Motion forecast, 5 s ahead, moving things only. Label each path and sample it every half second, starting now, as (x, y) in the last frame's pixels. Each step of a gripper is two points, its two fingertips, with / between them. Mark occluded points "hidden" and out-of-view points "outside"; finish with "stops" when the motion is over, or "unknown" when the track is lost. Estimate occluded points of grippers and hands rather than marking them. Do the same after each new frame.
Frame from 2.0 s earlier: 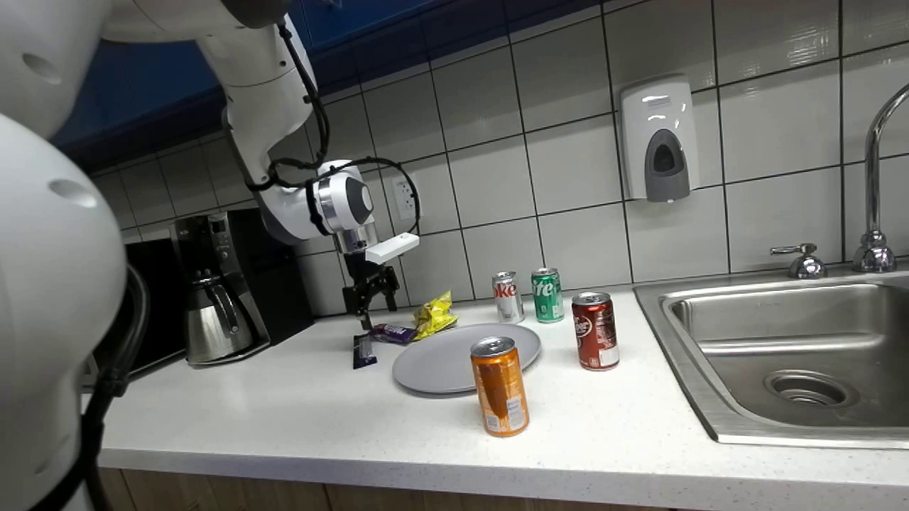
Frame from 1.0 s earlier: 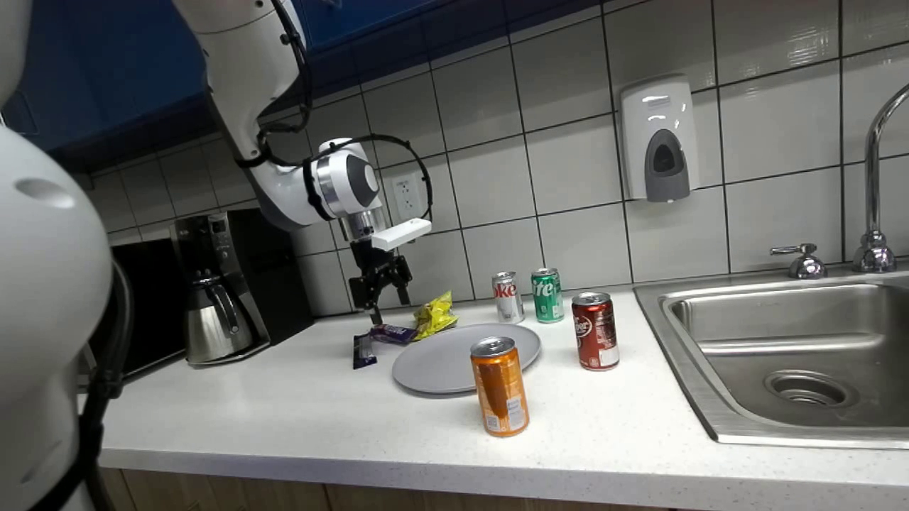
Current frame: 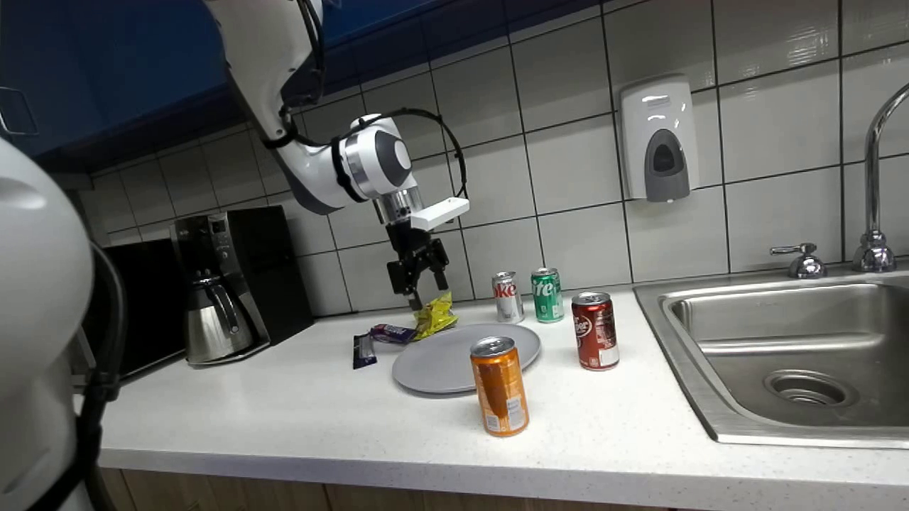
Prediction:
gripper: (441, 290)/(419, 308) (462, 284)/(442, 303) (481, 277)/(463, 296) (490, 268)/(474, 287) (501, 261)/(485, 280) (510, 258)/(494, 277) (513, 260)/(498, 278) (514, 262)/(500, 279) (515, 272)/(501, 288) stops

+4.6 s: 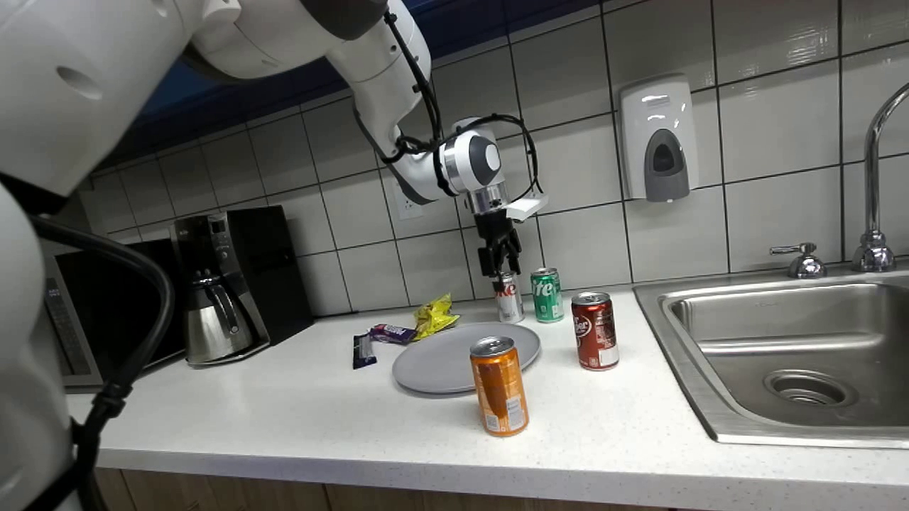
silver Diet Coke can: (507, 298) (506, 298) (505, 297) (503, 297) (499, 296) (494, 295) (487, 291) (478, 290) (466, 295) (449, 300) (448, 308)
gripper: (515, 276)/(502, 291) (512, 277)/(500, 291) (511, 283)/(502, 294) (505, 284)/(496, 294) (498, 286)/(489, 296) (496, 281)/(487, 291) (490, 277)/(481, 288) (480, 275)/(472, 287) (468, 280)/(459, 292) (449, 284)/(440, 296) (447, 292)/(437, 304)

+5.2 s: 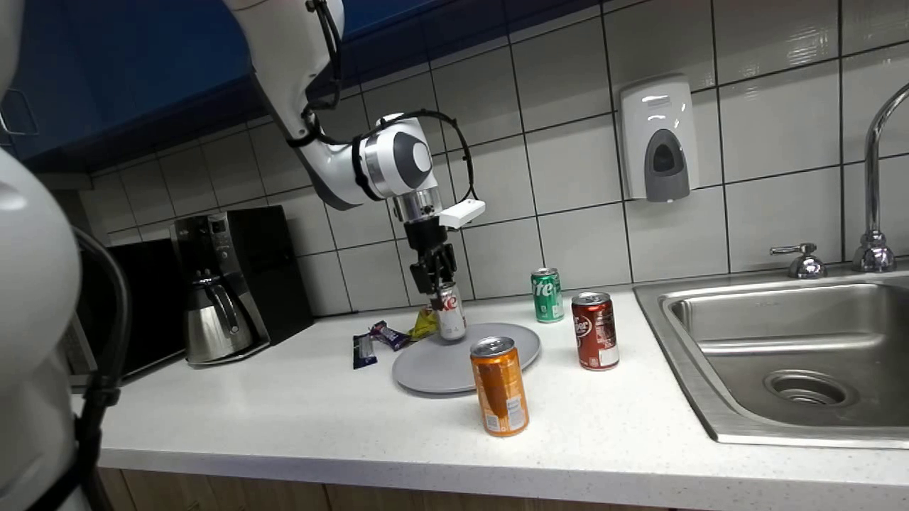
gripper: (449, 296)/(440, 308) (453, 299)/(443, 311) (455, 293)/(440, 310) (459, 283)/(444, 301) (469, 271)/(453, 290) (477, 267)/(461, 287) (492, 260)/(475, 281) (506, 255)/(488, 276) (523, 245)/(505, 267) (538, 241)/(520, 263) (551, 243)/(533, 265)

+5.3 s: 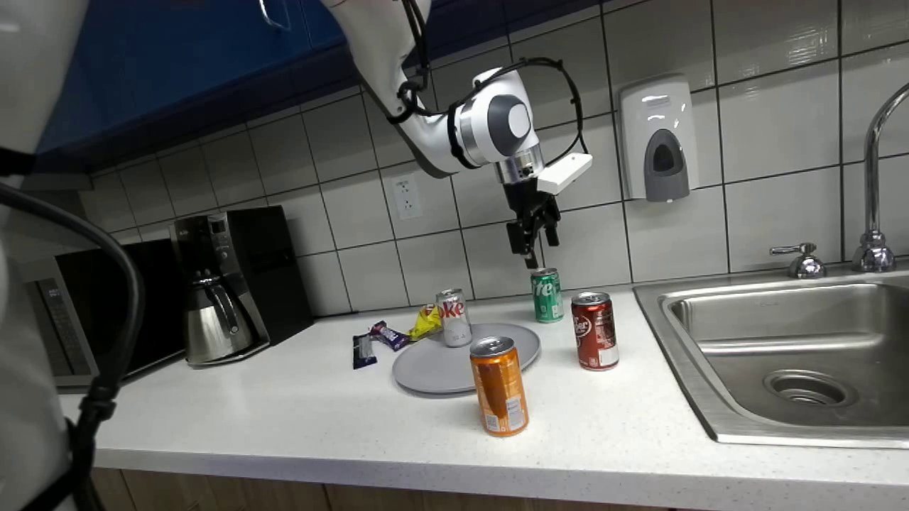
gripper: (553, 247)/(535, 268) (552, 252)/(535, 271) (554, 258)/(536, 276) (558, 266)/(539, 283) (559, 271)/(541, 287) (559, 271)/(541, 287) (557, 275)/(539, 290) (554, 282)/(542, 292) (553, 282)/(541, 292) (547, 281)/(535, 291) (541, 276)/(529, 286)

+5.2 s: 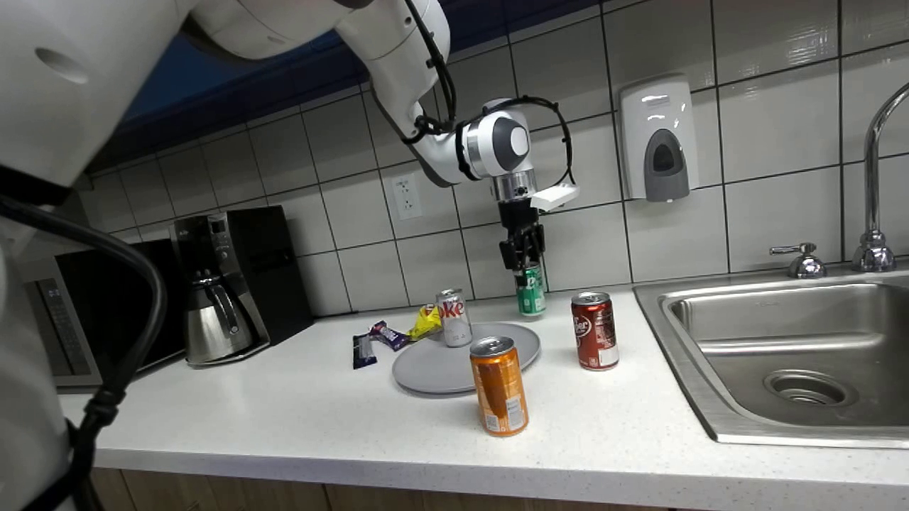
green Sprite can: (530, 290) (517, 290) (503, 291) (493, 298) (487, 304) (484, 308) (481, 312) stops
gripper: (536, 276)/(525, 286) (523, 277)/(511, 287) (509, 278)/(498, 288) (499, 282)/(487, 293) (493, 288)/(481, 299) (489, 290)/(478, 301) (486, 298)/(476, 310) (486, 297)/(474, 311) (488, 291)/(471, 309) (491, 281)/(475, 300) (501, 274)/(483, 295)

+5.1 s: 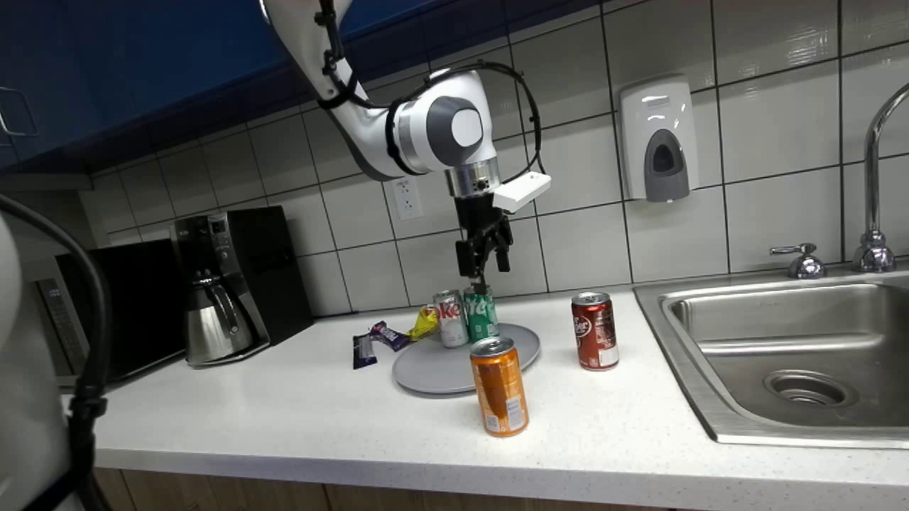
gripper: (503, 272)/(484, 293) (518, 265)/(494, 288) (541, 266)/(509, 289) (557, 275)/(515, 295) (572, 277)/(527, 295) (586, 280)/(540, 297) (593, 286)/(546, 302) (597, 294)/(550, 308) (601, 300)/(553, 314) (607, 306)/(557, 319) (610, 311)/(561, 323)

